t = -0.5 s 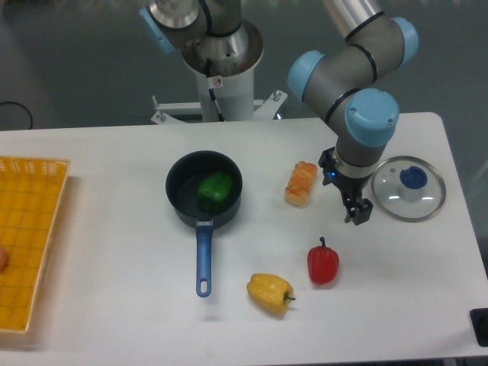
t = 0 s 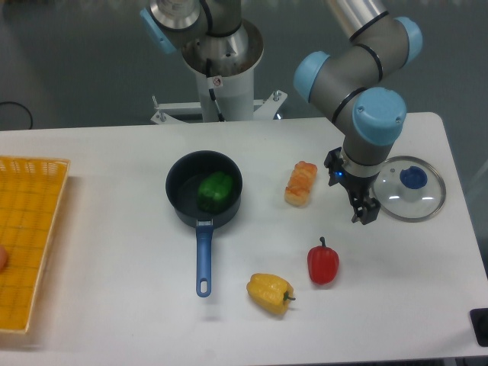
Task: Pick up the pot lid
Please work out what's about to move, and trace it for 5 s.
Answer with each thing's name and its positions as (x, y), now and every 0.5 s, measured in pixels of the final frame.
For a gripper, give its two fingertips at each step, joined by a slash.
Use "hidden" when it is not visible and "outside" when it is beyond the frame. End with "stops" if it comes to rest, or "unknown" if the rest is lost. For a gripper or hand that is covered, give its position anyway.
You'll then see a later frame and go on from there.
gripper: (356, 219)/(334, 186) (382, 208)/(357, 177) (416, 185)/(387, 156) (428, 178)/(401, 149) (427, 188)/(404, 158) (423, 192)/(400, 162) (423, 196)/(401, 166) (423, 195)/(400, 166) (419, 194)/(400, 170) (417, 192)/(402, 173) (417, 190)/(404, 174)

